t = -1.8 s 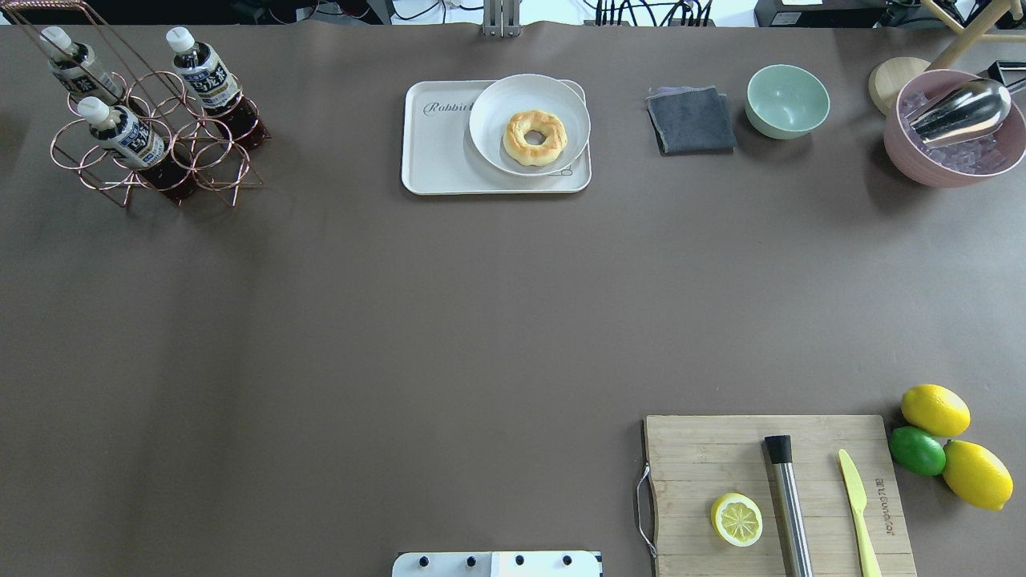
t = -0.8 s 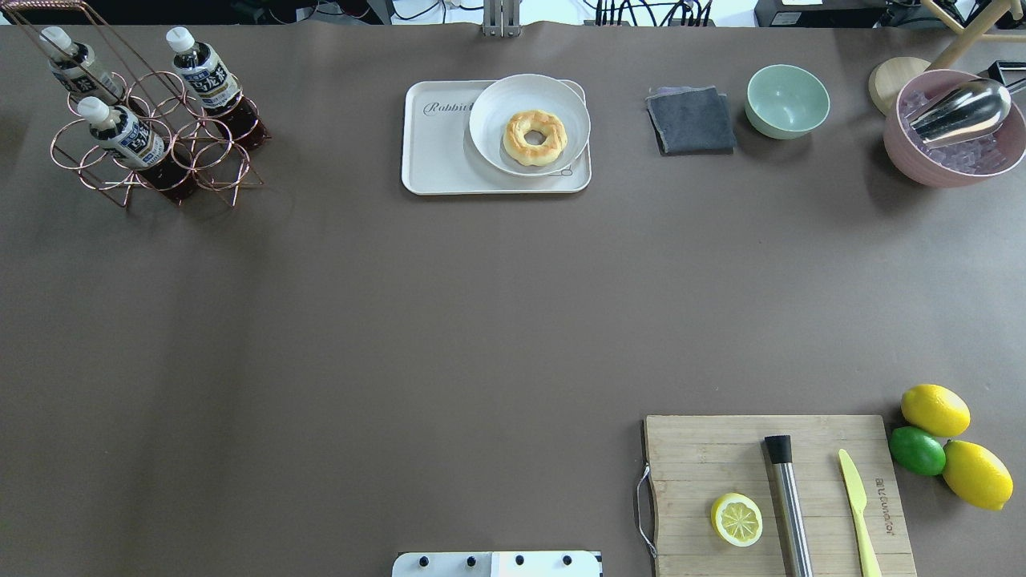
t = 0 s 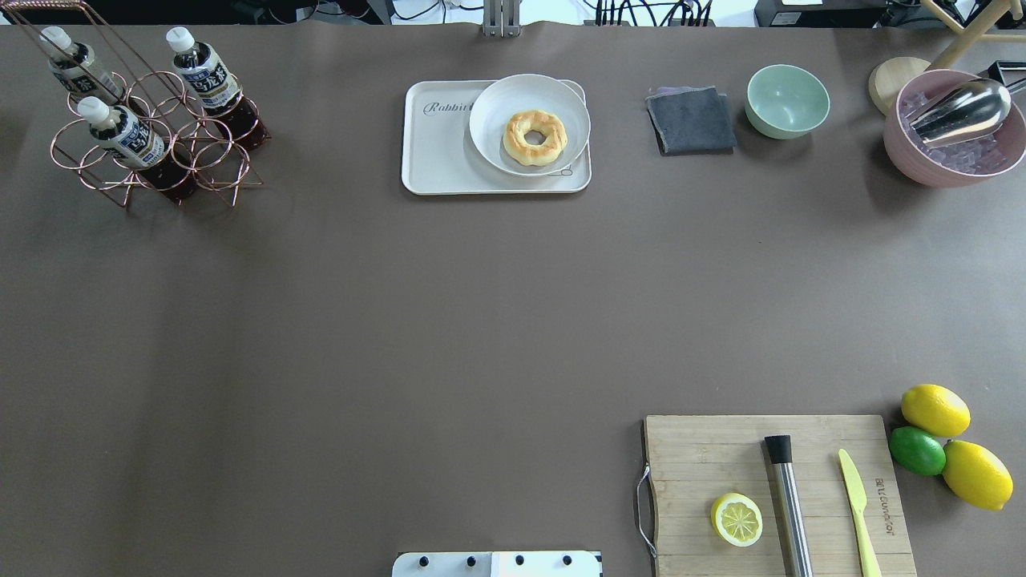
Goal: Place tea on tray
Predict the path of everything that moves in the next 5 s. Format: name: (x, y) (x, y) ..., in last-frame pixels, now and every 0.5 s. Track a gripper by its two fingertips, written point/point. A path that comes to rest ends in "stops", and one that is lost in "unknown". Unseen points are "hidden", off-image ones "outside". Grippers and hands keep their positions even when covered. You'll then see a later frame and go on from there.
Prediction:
tea bottle with white cap: (141, 151) (141, 151) (141, 151) (141, 151) (141, 151) (141, 151) (141, 151) (141, 151) (145, 149) (142, 141) (129, 124)
robot's left gripper: outside outside outside outside/(35, 125) (12, 103)/(77, 110) (52, 110)/(116, 117) (59, 102)/(121, 110) (75, 103)/(128, 109) (98, 103)/(122, 106) (93, 97)/(116, 101) (59, 54)/(84, 57)
robot's right gripper: outside outside outside (1008, 187)/outside (979, 188)/outside stops

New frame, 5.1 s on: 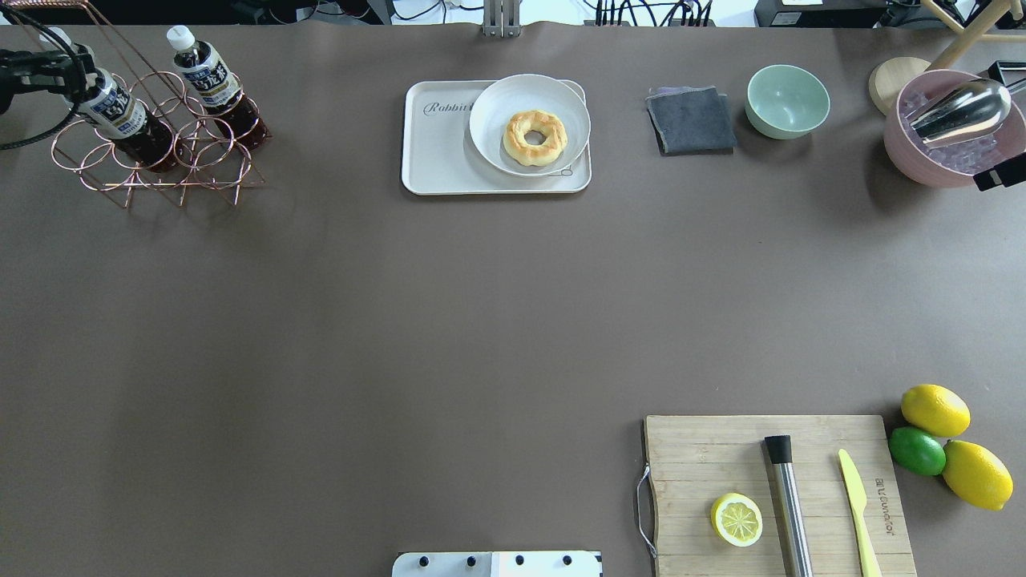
tea bottle with white cap: (123, 117) (101, 91) (219, 129) (390, 214) (448, 252) (484, 278) (494, 281) (489, 282) stops
robot's left gripper: (39, 36)/(64, 40) outside/(22, 0) (168, 37)/(195, 44) (393, 145)/(419, 156) (474, 220)/(497, 231) (490, 230)/(513, 241) (485, 228)/(508, 238) (481, 230)/(505, 241) (462, 212)/(520, 239) (358, 167)/(421, 192) (162, 148)/(219, 172)
robot's right gripper: (978, 181)/outside (977, 180)/outside (974, 174)/(1024, 147) (946, 155)/(994, 125) (932, 153)/(979, 122) (930, 154)/(977, 123) (927, 155)/(973, 124) (925, 154)/(972, 123) (923, 152)/(969, 120) (852, 124)/(899, 94) (683, 140)/(730, 105)

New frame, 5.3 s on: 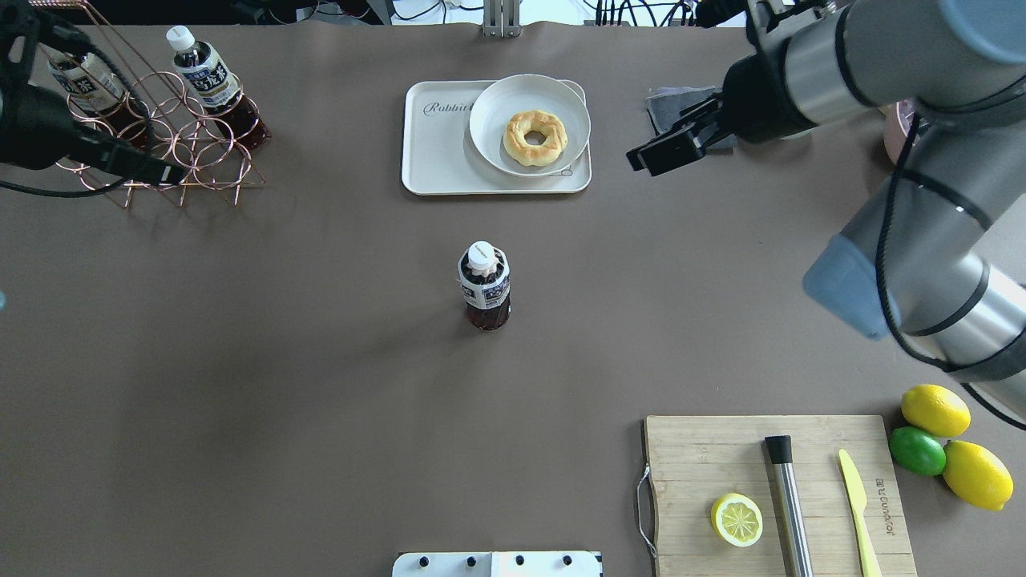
tea bottle with white cap: (486, 287) (486, 287) (486, 287) (486, 287) (486, 287) (486, 286) (472, 240) (446, 162) (425, 110) (427, 101) (434, 103)
robot's left gripper: (43, 164)/(99, 193) outside outside outside outside outside outside outside outside outside outside
robot's right gripper: (582, 184)/(631, 142) (483, 254)/(537, 206) (459, 293)/(512, 244) (455, 279)/(507, 234) (458, 271)/(498, 237) (462, 246)/(482, 229) (440, 168)/(463, 153) (420, 102)/(444, 90) (397, 57)/(419, 48) (407, 53)/(429, 44) (411, 62)/(431, 53)

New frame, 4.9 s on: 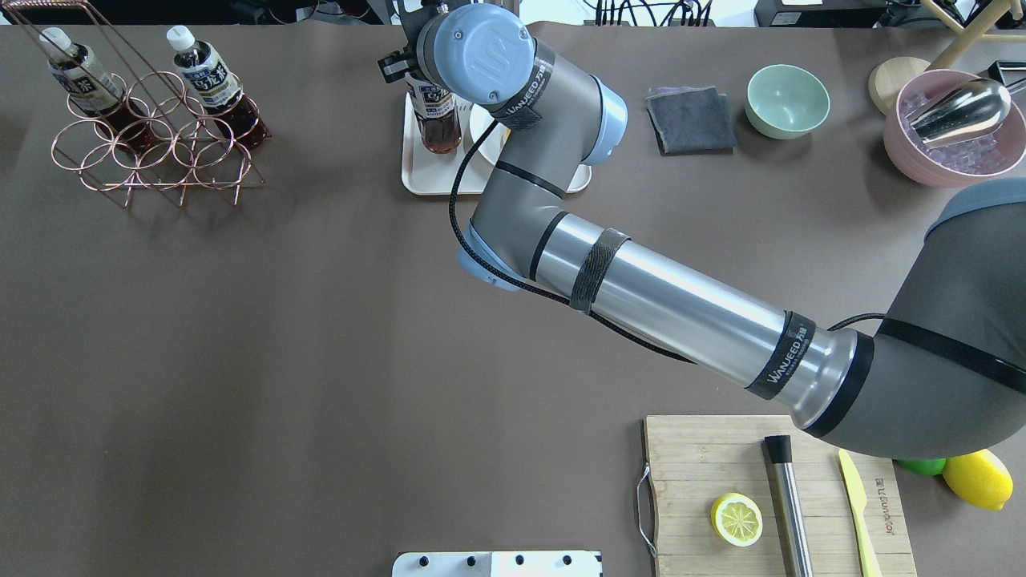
robot's right gripper: (410, 61)/(431, 52) (407, 62)/(434, 51) (402, 39)/(463, 19) (560, 32)/(621, 21) (790, 90)/(852, 84) (1009, 191)/outside outside outside stops

